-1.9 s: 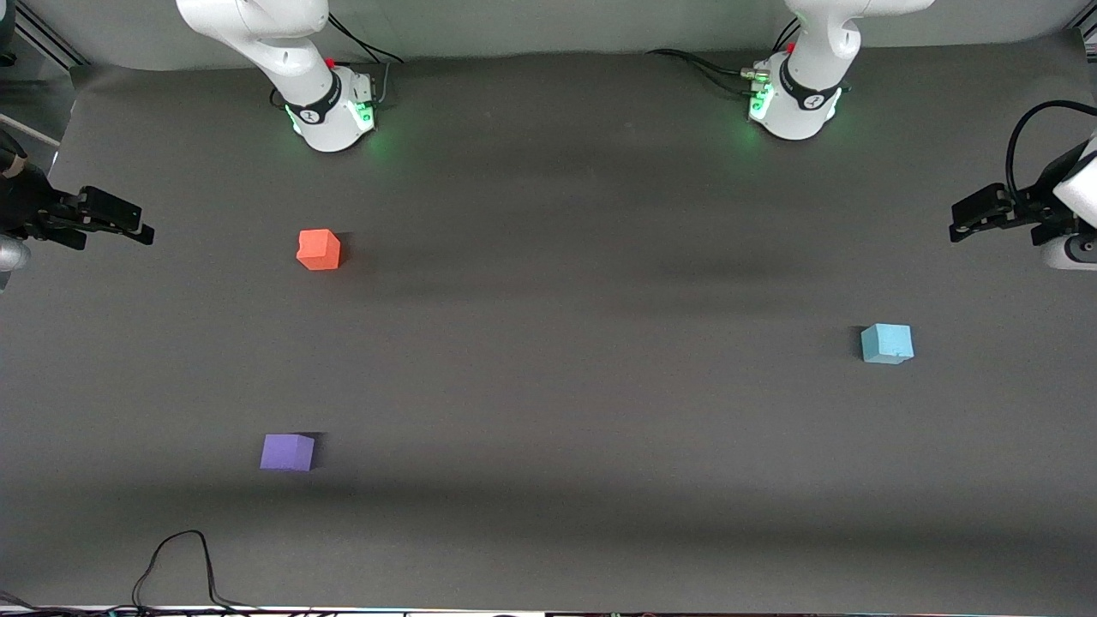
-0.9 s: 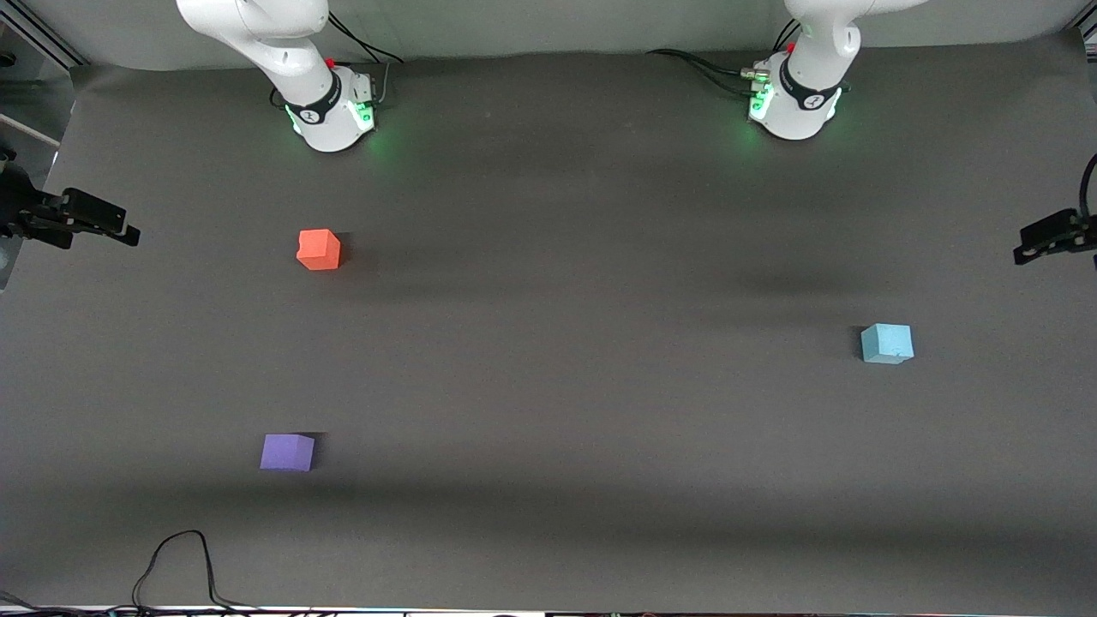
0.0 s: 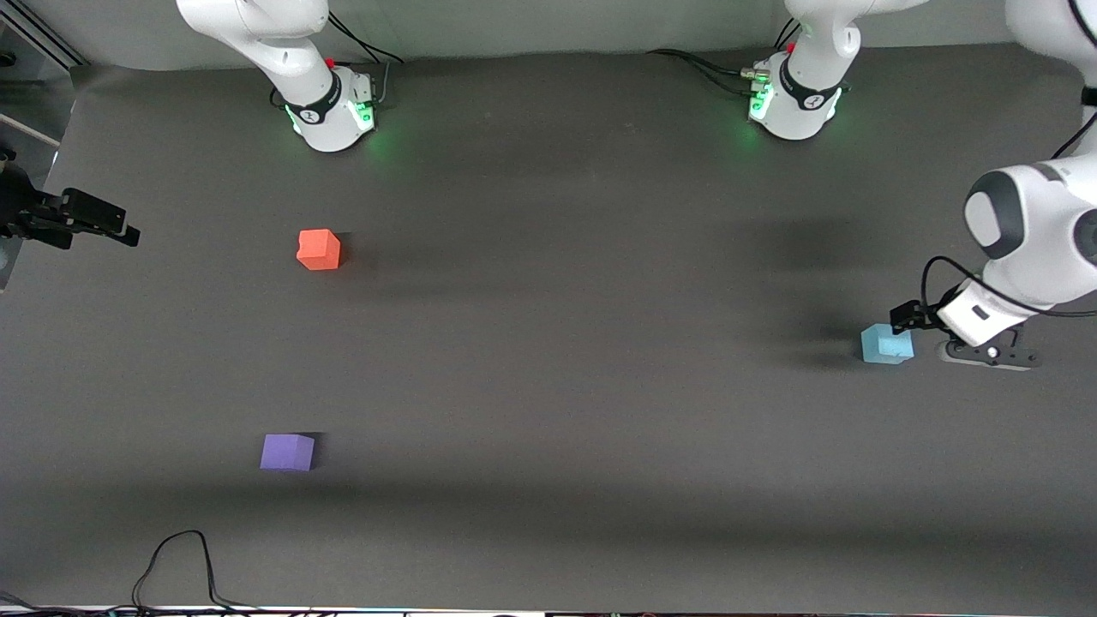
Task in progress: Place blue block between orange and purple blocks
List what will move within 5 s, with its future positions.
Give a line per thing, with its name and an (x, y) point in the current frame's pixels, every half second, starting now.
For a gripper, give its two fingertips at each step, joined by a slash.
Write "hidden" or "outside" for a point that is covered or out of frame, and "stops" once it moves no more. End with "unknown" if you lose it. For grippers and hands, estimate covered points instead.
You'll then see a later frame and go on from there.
light blue block: (886, 343) (886, 343) (886, 343) (893, 345) (922, 332) (784, 312) (594, 291) (529, 289) hidden hidden (518, 295)
robot's left gripper: (897, 330)/(951, 336) (867, 346)/(916, 352) (861, 341)/(908, 347) (871, 345)/(901, 349) (928, 333)/(964, 337) (764, 314)/(802, 311) (562, 292)/(595, 286) (508, 286)/(535, 285) (502, 295)/(532, 295) (501, 311)/(548, 308) (644, 319)/(704, 313)
robot's right gripper: (73, 243)/(135, 240) (74, 243)/(136, 240) (74, 243)/(136, 240) (78, 244)/(139, 242) (84, 238)/(144, 236) (74, 228)/(131, 234) (69, 223)/(128, 220) (74, 218)/(133, 219) (77, 218)/(137, 219) (90, 209)/(155, 208) (105, 213)/(167, 210)

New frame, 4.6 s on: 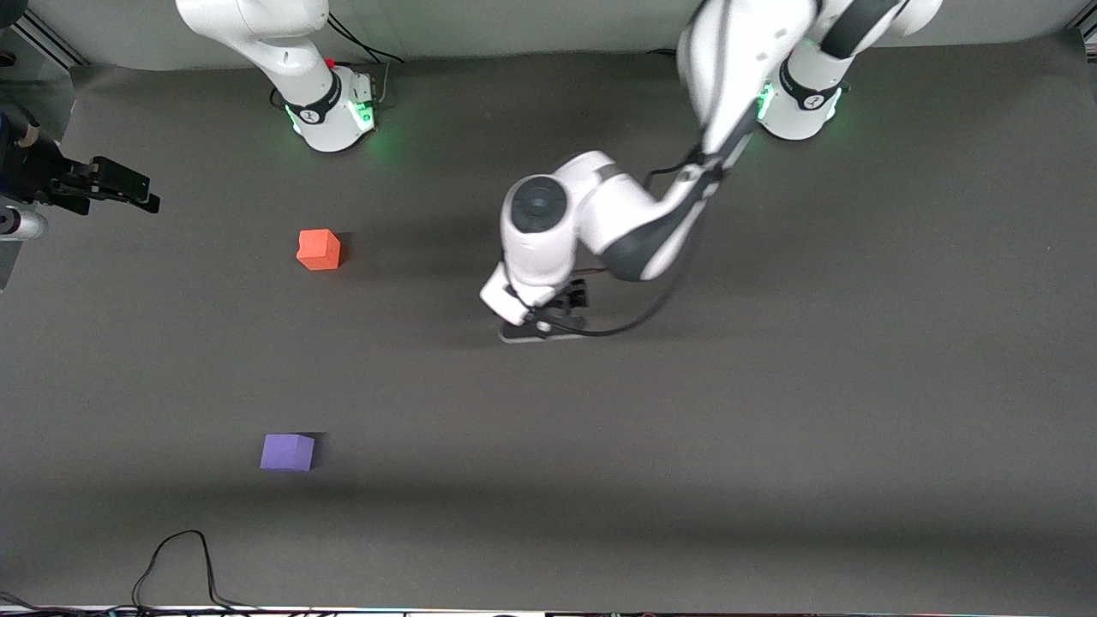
light blue block: hidden (518, 295) (518, 295) (518, 295) (518, 295) (518, 295) (518, 295) (518, 295) (508, 288) (433, 239) (306, 245)
robot's left gripper: (515, 315)/(565, 311) (702, 318)/(763, 312) (880, 284)/(947, 278) (939, 252)/(1009, 248) (963, 238)/(1036, 235) (958, 236)/(1033, 236) (955, 236)/(1032, 236) (959, 234)/(1039, 237) (952, 235)/(1031, 238) stops
robot's right gripper: (91, 209)/(155, 207) (120, 217)/(181, 215) (268, 229)/(330, 235) (401, 217)/(461, 229) (489, 247)/(541, 254) (486, 278)/(531, 278) (492, 297)/(536, 296) (498, 298)/(532, 297) (492, 291)/(521, 291) (420, 239)/(456, 242) (298, 245)/(336, 247)

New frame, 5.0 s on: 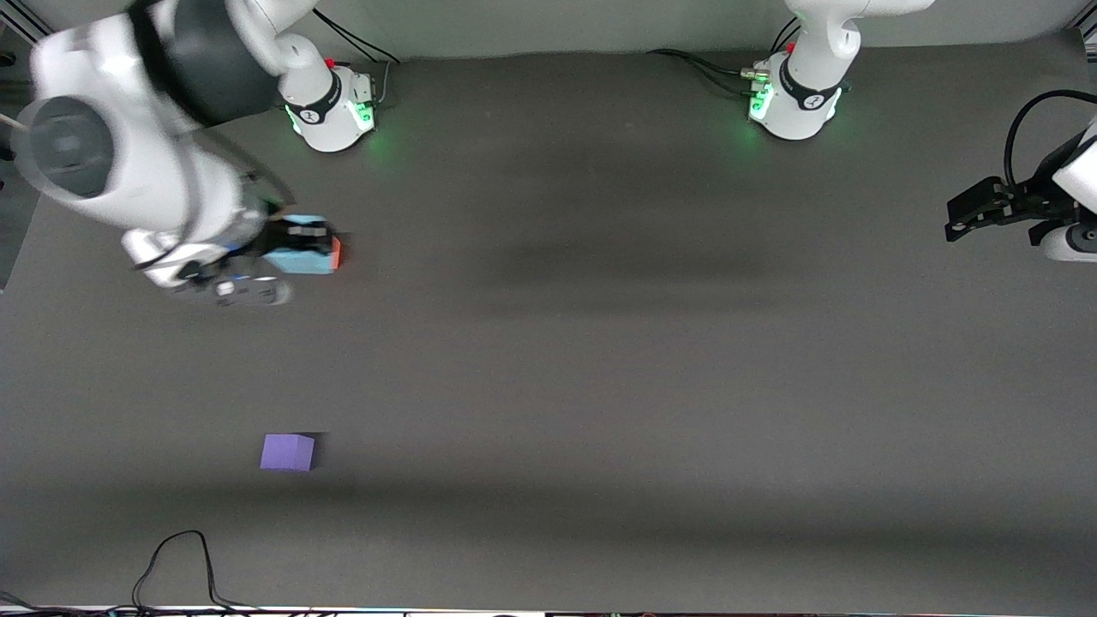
light blue block: (302, 245) (228, 269) (190, 297) (264, 343) (296, 353) (304, 351) stops
robot's right gripper: (292, 246)/(331, 248) (143, 265)/(182, 261) (177, 303)/(212, 299) (256, 349)/(285, 347) (285, 358)/(312, 355) (292, 356)/(321, 353) (264, 361)/(309, 355) (204, 315)/(260, 308) (176, 279)/(236, 275) (141, 290)/(199, 286) (118, 285)/(180, 280)

